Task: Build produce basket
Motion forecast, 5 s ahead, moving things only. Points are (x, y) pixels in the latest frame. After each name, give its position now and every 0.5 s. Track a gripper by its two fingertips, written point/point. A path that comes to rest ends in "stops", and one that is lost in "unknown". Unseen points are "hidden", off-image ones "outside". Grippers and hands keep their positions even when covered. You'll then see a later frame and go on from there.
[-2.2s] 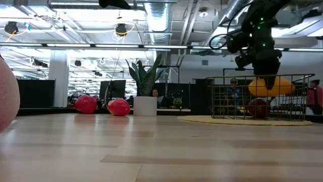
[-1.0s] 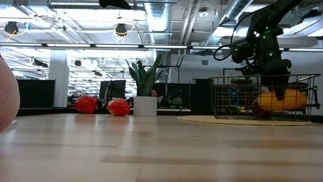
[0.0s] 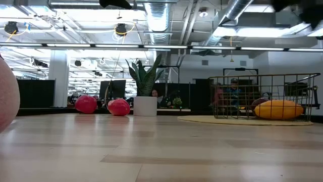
green apple: hidden hidden hidden hidden hidden hidden hidden hidden (322, 76) (247, 43) (240, 66)
robot's right gripper: (307, 9)/(317, 30) outside outside outside outside outside outside outside outside (242, 29)/(245, 40) (228, 52)/(235, 55)

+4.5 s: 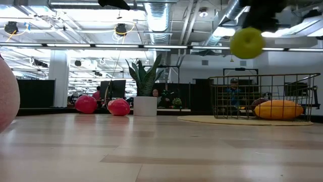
green apple: (247, 43) (240, 66) (233, 89) (228, 103) (228, 104) stops
robot's right gripper: (242, 29)/(245, 40) (228, 52)/(235, 55) (220, 82)/(227, 83) (221, 97)/(226, 97) (222, 93)/(229, 94) (245, 43)/(253, 54) outside outside outside outside outside

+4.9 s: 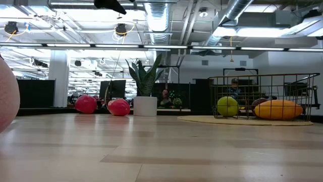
green pear: hidden hidden hidden hidden hidden (257, 59) (248, 76) (243, 92) (245, 102) (246, 105) (246, 105)
robot's left gripper: (126, 14)/(133, 3) (126, 14)/(133, 3) (125, 14)/(133, 3) (126, 14)/(133, 3) (126, 14)/(133, 3) (126, 14)/(133, 3) (125, 14)/(132, 3) (125, 15)/(132, 4) (122, 17)/(130, 7) (102, 46)/(115, 43) (87, 79)/(101, 79)
robot's right gripper: outside outside outside outside (284, 37)/(288, 48) (235, 47)/(240, 51) (230, 75)/(231, 74) (232, 93)/(230, 92) (234, 99)/(232, 98) (219, 72)/(220, 74) (212, 40)/(216, 45)

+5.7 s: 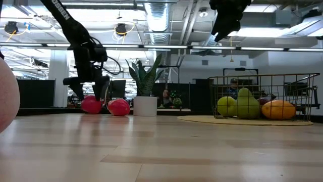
red pomegranate: (91, 104) (108, 105) (107, 104) (102, 104) (96, 104) (94, 104) (93, 104) (97, 104) (103, 104) (108, 104) (108, 104)
red-yellow mango: (119, 107) (124, 108) (122, 107) (120, 107) (123, 107) (129, 108) (133, 108) stops
robot's left gripper: (84, 101)/(98, 101) (100, 109)/(110, 105) (95, 83)/(106, 77) (105, 91)/(117, 89) (104, 113)/(116, 109) (102, 119)/(119, 114) (92, 90)/(111, 87) (110, 73)/(122, 66) (94, 69)/(106, 76) (97, 82)/(108, 85) (103, 93)/(113, 91)
robot's right gripper: (211, 35)/(215, 42) (211, 35)/(214, 42) (211, 35)/(214, 42) (210, 34)/(214, 41) (210, 31)/(213, 39) (208, 31)/(212, 39) (209, 26)/(211, 35) (211, 28)/(212, 37) (213, 27)/(215, 38) (213, 25)/(215, 36) (213, 24)/(215, 36)

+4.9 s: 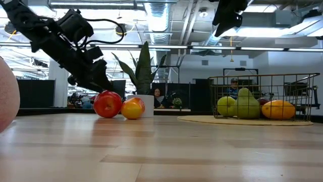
red pomegranate: (107, 104) (111, 104) (115, 104) (117, 104) (135, 104) (163, 104) (166, 104) (163, 105) (171, 86) (185, 55) (201, 34)
red-yellow mango: (133, 108) (138, 108) (142, 109) stops
robot's left gripper: (102, 92)/(112, 91) (114, 89)/(121, 78) (107, 78)/(117, 73) (90, 95)/(102, 90) (115, 115)/(127, 106) (132, 116)/(146, 105) (132, 115)/(146, 104) (132, 116)/(146, 105) (128, 109)/(142, 98) (123, 77)/(135, 61) (119, 39)/(126, 17)
robot's right gripper: (213, 25)/(215, 36) (206, 20)/(209, 32) (203, 20)/(207, 33) (151, 41)/(154, 50) (152, 51)/(155, 61) (166, 67)/(165, 78) (169, 90)/(170, 96) (163, 96)/(164, 100) (168, 95)/(168, 98) (181, 37)/(180, 48) (203, 24)/(207, 30)

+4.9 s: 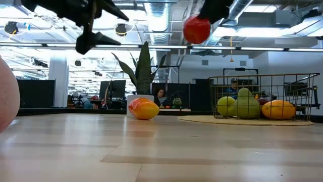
green pear: (247, 105) (247, 105) (247, 105) (248, 104) (252, 104) (256, 105) stops
red pomegranate: (197, 30) (216, 51) (225, 71) (225, 85) (228, 95) (229, 101) (228, 104) stops
robot's left gripper: (121, 44)/(129, 21) (114, 41)/(122, 21) (113, 43)/(121, 22) (112, 44)/(120, 24) (112, 45)/(120, 25) (111, 46)/(120, 26) (109, 50)/(118, 31) (87, 48)/(96, 28) outside outside outside
robot's right gripper: (198, 20)/(200, 28) (220, 45)/(226, 46) (224, 69)/(229, 70) (219, 78)/(226, 80) (225, 85)/(230, 86) (226, 97)/(231, 97) (225, 96)/(232, 97) (217, 66)/(222, 70) (215, 32)/(220, 41) (216, 30)/(221, 38) (217, 30)/(221, 38)

